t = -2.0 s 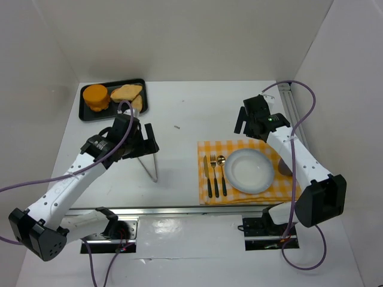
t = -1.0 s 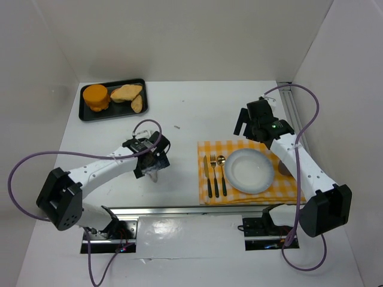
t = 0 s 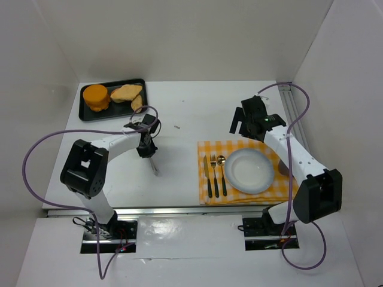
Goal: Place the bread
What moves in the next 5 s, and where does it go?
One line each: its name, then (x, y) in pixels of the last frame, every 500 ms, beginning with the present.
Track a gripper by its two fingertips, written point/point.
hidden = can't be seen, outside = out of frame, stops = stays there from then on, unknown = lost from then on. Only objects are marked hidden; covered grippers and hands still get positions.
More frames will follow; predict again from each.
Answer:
round orange bread: (96, 97) (96, 97) (96, 97) (96, 97) (96, 97) (96, 97) (97, 91) (104, 75) (165, 98) (222, 136) (244, 167)
metal tongs: (149, 155) (120, 131) (103, 116) (95, 109) (85, 107) (88, 103) (89, 98) (92, 86) (143, 106) (187, 139) (217, 161)
robot's left gripper: (148, 156)/(149, 155) (119, 125)/(120, 124) (101, 120)/(107, 114) (97, 115)/(103, 110) (85, 114)/(92, 106) (88, 111)/(94, 104) (89, 105)/(92, 102) (91, 88)/(95, 85) (143, 111)/(147, 110) (185, 142)/(188, 143) (213, 164)/(217, 165)
robot's right gripper: (234, 131)/(255, 136) (232, 124)/(252, 129) (230, 123)/(250, 129) (231, 124)/(251, 129) (229, 123)/(248, 128) (228, 120)/(247, 125) (228, 119)/(247, 125) (228, 114)/(247, 120) (237, 102)/(258, 109) (263, 90)/(287, 101) (265, 92)/(289, 103)

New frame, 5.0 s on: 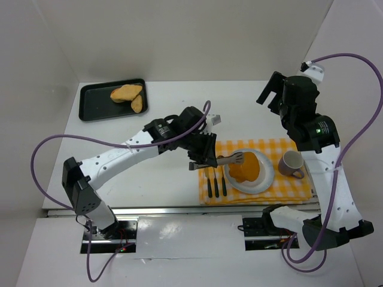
round orange bread: (244, 167) (251, 165) (253, 160) (248, 162) (244, 165) (244, 165) (249, 170) (246, 167) stops
metal tongs: (217, 161) (227, 160) (227, 172) (223, 186) (220, 188) (220, 188) (217, 179) (193, 161) (180, 157) (179, 161) (179, 161)
robot's left gripper: (213, 164)/(217, 165) (223, 161)/(228, 163) (220, 158)/(234, 163) (212, 162)/(226, 167) (200, 182)/(211, 187) (207, 187)/(213, 190) (211, 181)/(211, 181) (193, 166)/(193, 166) (168, 158)/(171, 158) (191, 145)/(201, 147) (214, 160)/(221, 160)
robot's right gripper: (265, 92)/(289, 103) (263, 93)/(287, 103) (263, 93)/(287, 103) (261, 94)/(285, 104) (257, 97)/(281, 106) (254, 98)/(278, 107) stops

